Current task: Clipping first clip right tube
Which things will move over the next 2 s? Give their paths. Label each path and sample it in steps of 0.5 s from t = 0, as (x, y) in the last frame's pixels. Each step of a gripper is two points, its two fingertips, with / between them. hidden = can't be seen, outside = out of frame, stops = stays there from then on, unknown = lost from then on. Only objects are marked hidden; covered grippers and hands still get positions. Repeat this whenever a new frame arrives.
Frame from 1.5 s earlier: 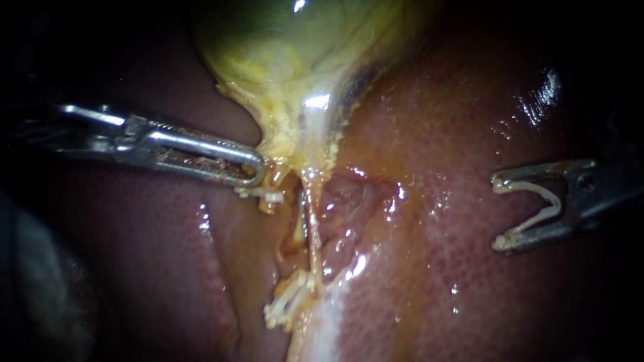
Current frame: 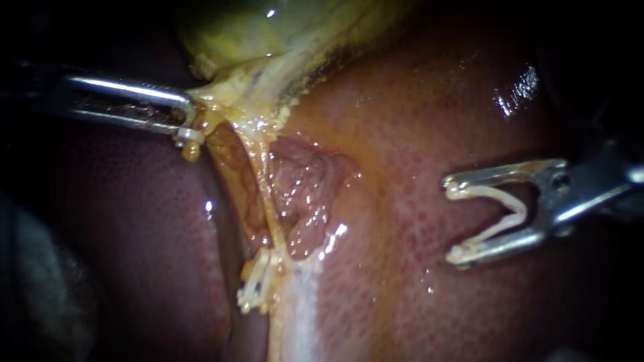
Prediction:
white surgical clip: (489, 220) (411, 225) (333, 230) (285, 241) (265, 261)
thin tissue tube: (270, 201) (270, 202) (271, 203) (269, 204) (261, 212)
right gripper: (444, 186)/(449, 259) (376, 194)/(370, 260) (308, 201)/(290, 261) (259, 217)/(242, 270) (228, 241)/(218, 293)

